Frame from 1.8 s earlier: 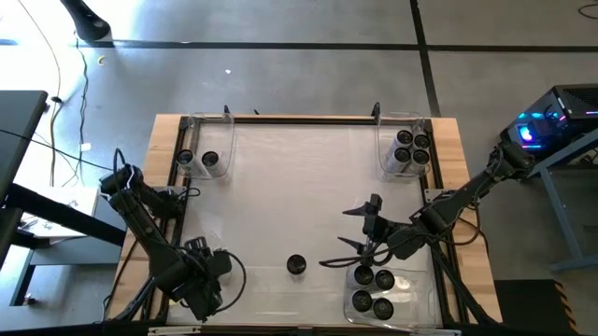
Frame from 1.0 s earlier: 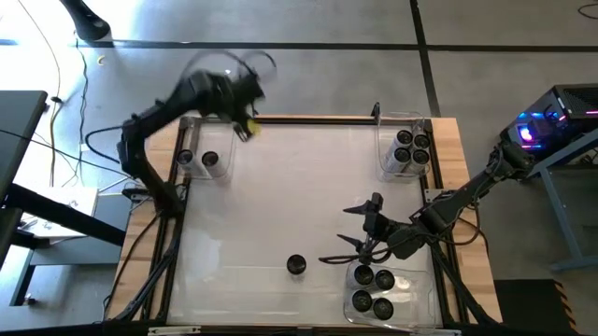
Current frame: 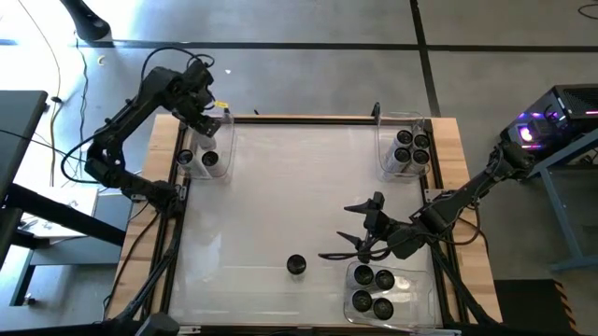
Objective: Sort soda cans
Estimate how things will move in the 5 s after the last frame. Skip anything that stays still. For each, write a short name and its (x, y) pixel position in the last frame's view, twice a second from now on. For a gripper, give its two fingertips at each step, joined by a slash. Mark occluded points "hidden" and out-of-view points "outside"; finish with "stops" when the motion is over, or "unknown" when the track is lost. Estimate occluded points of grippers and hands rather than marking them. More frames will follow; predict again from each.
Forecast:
silver can with black top: (205, 136) (202, 141) (200, 145) (198, 147) (196, 147) stops
robot's left gripper: (193, 122)/(205, 130) (192, 136)/(203, 144) (190, 138)/(203, 147) (190, 137)/(203, 147) (188, 140)/(203, 151) (187, 138)/(203, 150) (189, 140)/(201, 147) (185, 141)/(198, 149) (181, 141)/(196, 152) (186, 129)/(202, 141) (225, 138)/(234, 152)

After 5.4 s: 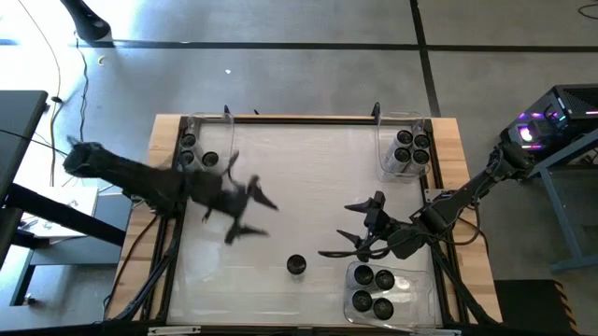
silver can with black top: (296, 267) (296, 267) (296, 267) (296, 267) (268, 220) (233, 160) hidden hidden hidden hidden hidden
robot's left gripper: (278, 208)/(270, 232) (310, 248)/(300, 272) (305, 257)/(294, 279) (305, 254)/(296, 278) (306, 257)/(300, 274) (260, 133)/(268, 149) (219, 127)/(231, 136) (209, 136)/(223, 142) (209, 140)/(225, 147) (199, 125)/(216, 133) (209, 131)/(219, 137)

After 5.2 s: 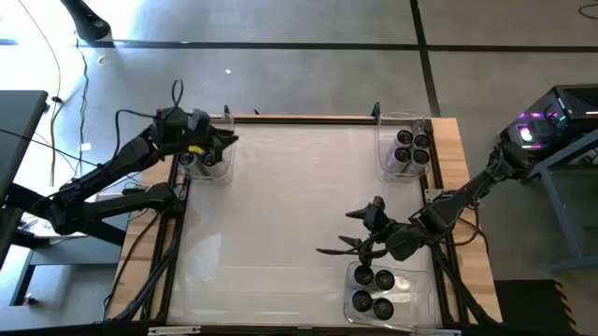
silver can with black top: hidden (192, 148) (192, 148) (192, 148) (192, 148) (192, 148) (192, 148) (192, 148) (195, 157) (210, 165) (228, 164)
silver can with black top: hidden (211, 150) (211, 150) (211, 150) (211, 150) (211, 150) (211, 150) (211, 151) (214, 157) (228, 165) (246, 166)
clear plastic bin: (207, 148) (207, 148) (207, 148) (207, 148) (207, 148) (207, 148) (207, 148) (207, 149) (209, 155) (223, 162) (242, 161)
robot's left gripper: (234, 132)/(238, 137) (244, 153)/(245, 155) (233, 177)/(233, 178) (197, 181)/(200, 193) (199, 171)/(202, 185) (207, 170)/(210, 182) (207, 173)/(209, 183) (208, 180)/(209, 181) (216, 188)/(216, 188) (236, 196)/(236, 196) (255, 196)/(255, 196)
robot's right gripper: (338, 236)/(345, 215) (366, 211)/(371, 194) (374, 200)/(379, 184) (364, 199)/(369, 183) (361, 203)/(366, 186) (362, 207)/(365, 190) (362, 218)/(364, 200) stops

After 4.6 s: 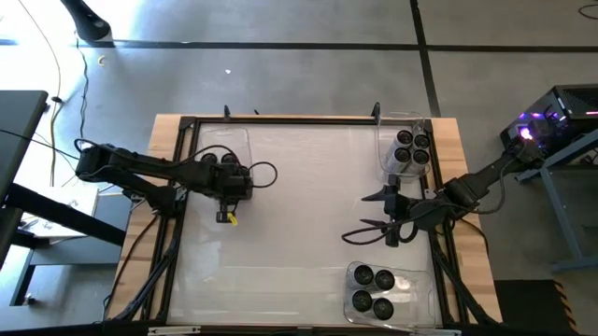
silver can with black top: (213, 167) (232, 163) (251, 159) (259, 158) stops
silver can with black top: (232, 167) (250, 165) (268, 163) (275, 162) stops
clear plastic bin: (226, 163) (246, 161) (266, 158) (273, 156) stops
silver can with black top: (417, 147) (417, 147) (417, 147) (417, 147) (417, 147) (417, 147) (417, 147) (417, 147) (417, 147) (417, 151) (409, 159)
silver can with black top: (398, 161) (398, 161) (398, 161) (398, 161) (398, 161) (398, 161) (398, 161) (398, 161) (398, 161) (398, 161) (387, 167)
robot's left gripper: (238, 197)/(238, 197) (259, 197)/(259, 197) (276, 193)/(276, 193) (278, 188)/(278, 189) (279, 185)/(279, 191) (279, 188)/(280, 197) (304, 224)/(303, 233) (308, 234)/(306, 243) stops
robot's right gripper: (360, 219)/(361, 201) (360, 220)/(361, 201) (360, 220)/(361, 201) (360, 220)/(361, 201) (360, 220)/(361, 201) (375, 222)/(377, 205) (397, 201)/(401, 185) (400, 189)/(406, 174) (397, 187)/(404, 173) (398, 186)/(401, 178) (389, 189)/(389, 188)

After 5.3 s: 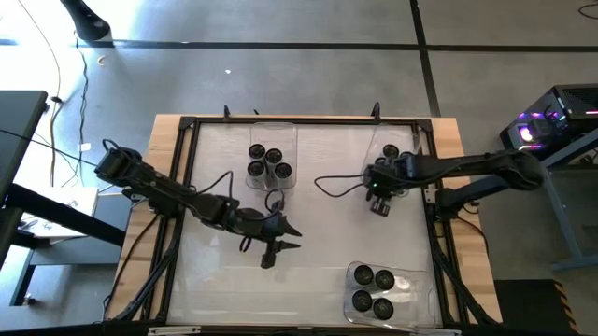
clear plastic bin: (391, 160) (363, 165) (339, 164) (319, 161) (317, 156) stops
silver can with black top: (387, 158) (358, 162) (333, 163) (314, 162) (312, 155) stops
silver can with black top: (403, 164) (376, 168) (351, 168) (331, 166) (329, 159) stops
silver can with black top: (378, 171) (348, 175) (328, 179) (312, 180) (312, 174) stops
robot's left gripper: (302, 237)/(301, 247) (272, 219)/(272, 229) (260, 219)/(262, 230) (259, 220)/(261, 230) (260, 220)/(261, 230) (260, 220)/(261, 230) (260, 220)/(261, 230) (265, 221)/(266, 231) stops
robot's right gripper: (375, 191)/(375, 191) (346, 197)/(346, 197) (316, 203)/(316, 203) (314, 194)/(314, 194) (313, 189)/(313, 188) (313, 196)/(311, 188) (333, 207)/(332, 194) (356, 196)/(358, 188) (340, 185)/(341, 185) (336, 187)/(336, 187) (364, 201)/(364, 200)

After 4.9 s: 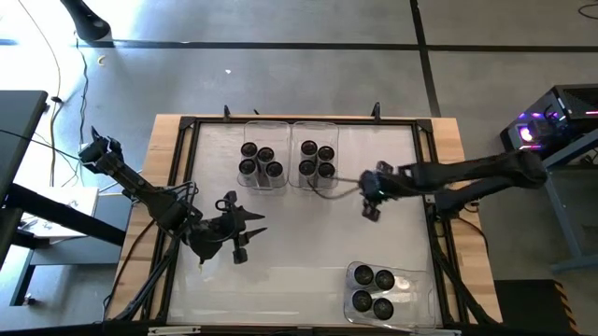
clear plastic bin: (389, 296) (389, 296) (389, 296) (387, 289) (385, 280) (381, 271) (377, 263) (377, 262) (377, 262) (375, 259) (372, 253)
silver can with black top: (361, 276) (361, 276) (361, 276) (358, 275) (354, 273) (350, 270) (348, 268) stops
silver can with black top: (382, 281) (382, 281) (382, 281) (378, 278) (374, 275) (369, 269) (367, 262) (368, 260) (368, 260) (366, 258) (362, 254)
silver can with black top: (360, 301) (360, 301) (360, 301) (361, 298) (363, 294) (364, 290) (364, 285) (364, 285) (364, 285) (364, 282) (363, 277)
silver can with black top: (380, 308) (380, 308) (380, 308) (382, 302) (384, 295) (384, 286) (383, 277) (383, 276) (383, 276) (382, 272) (379, 265)
robot's left gripper: (265, 218)/(267, 228) (266, 215)/(268, 225) (266, 214)/(269, 224) (269, 211)/(271, 220) (270, 213)/(272, 223) (270, 213)/(272, 223) (270, 213)/(272, 223) (271, 214)/(272, 224) (295, 232)/(295, 242) (300, 233)/(300, 243) (301, 234)/(300, 244)
robot's right gripper: (359, 193)/(359, 192) (392, 246)/(392, 246) (403, 271)/(406, 259) (396, 270)/(396, 262) (387, 256)/(387, 255) (372, 240)/(372, 240) (366, 234)/(362, 228) (378, 226)/(377, 214) (409, 280)/(409, 273) (405, 282)/(405, 282) (396, 244)/(396, 244)

